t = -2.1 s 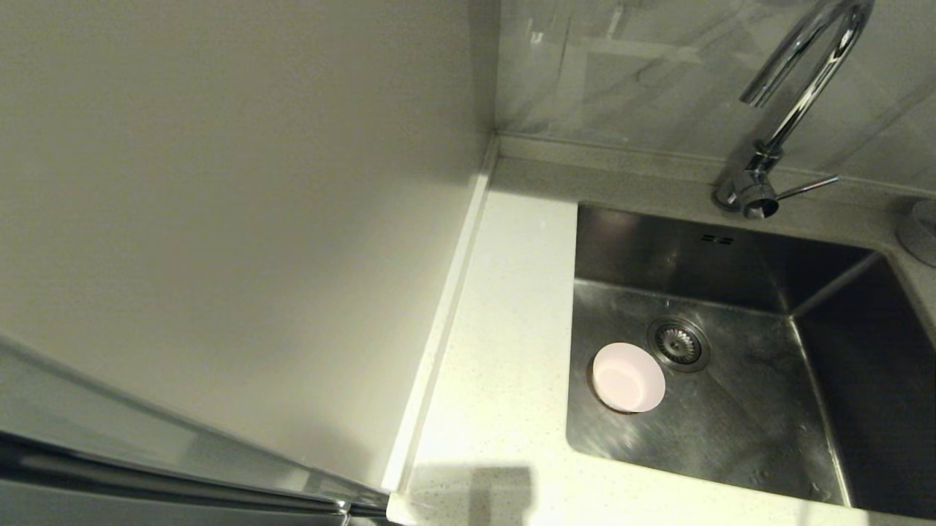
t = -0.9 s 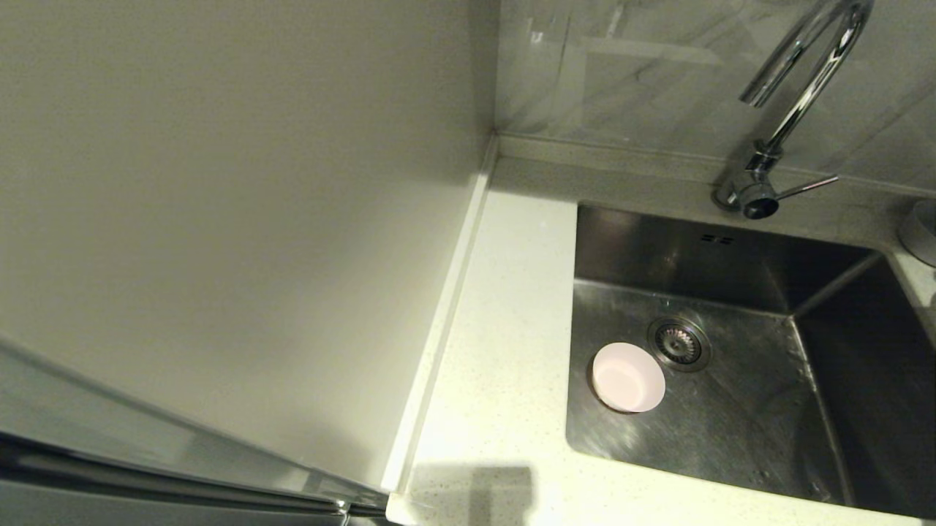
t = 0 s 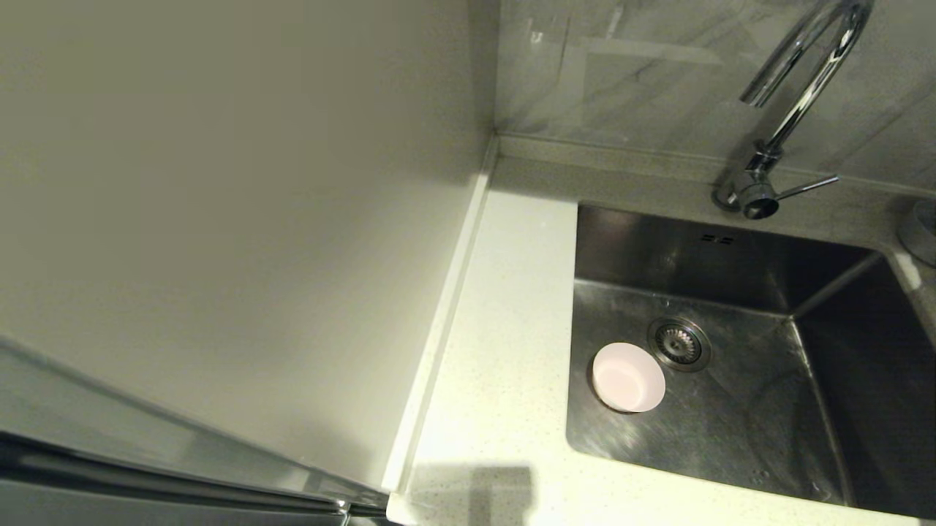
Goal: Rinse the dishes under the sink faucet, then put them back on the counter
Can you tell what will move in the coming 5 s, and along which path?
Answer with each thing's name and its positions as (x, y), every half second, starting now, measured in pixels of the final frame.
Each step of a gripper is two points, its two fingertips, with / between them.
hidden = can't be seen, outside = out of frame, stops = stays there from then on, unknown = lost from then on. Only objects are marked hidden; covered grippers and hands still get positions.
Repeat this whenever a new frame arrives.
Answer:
robot's right gripper: outside outside outside outside outside (812, 328)/(893, 335) (680, 337)/(745, 353) (652, 364)/(712, 377) (630, 365)/(685, 374) stops

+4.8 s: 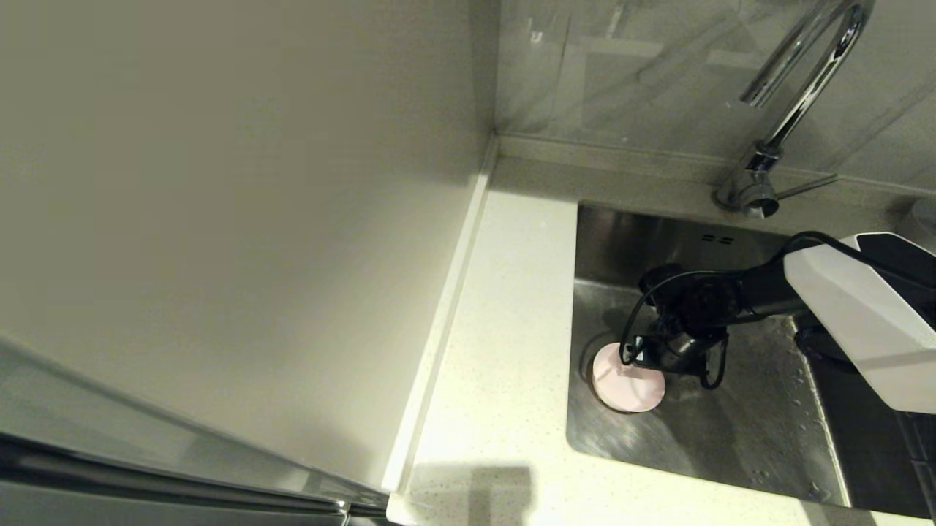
pink bowl: (627, 377) (627, 377) (633, 382) (651, 356) (712, 323) (826, 307) hidden hidden hidden hidden hidden
robot's right gripper: (626, 366)/(680, 373) (628, 370)/(681, 377) (638, 375)/(674, 379) (659, 368)/(661, 368) (732, 323)/(735, 323) outside outside outside outside outside outside

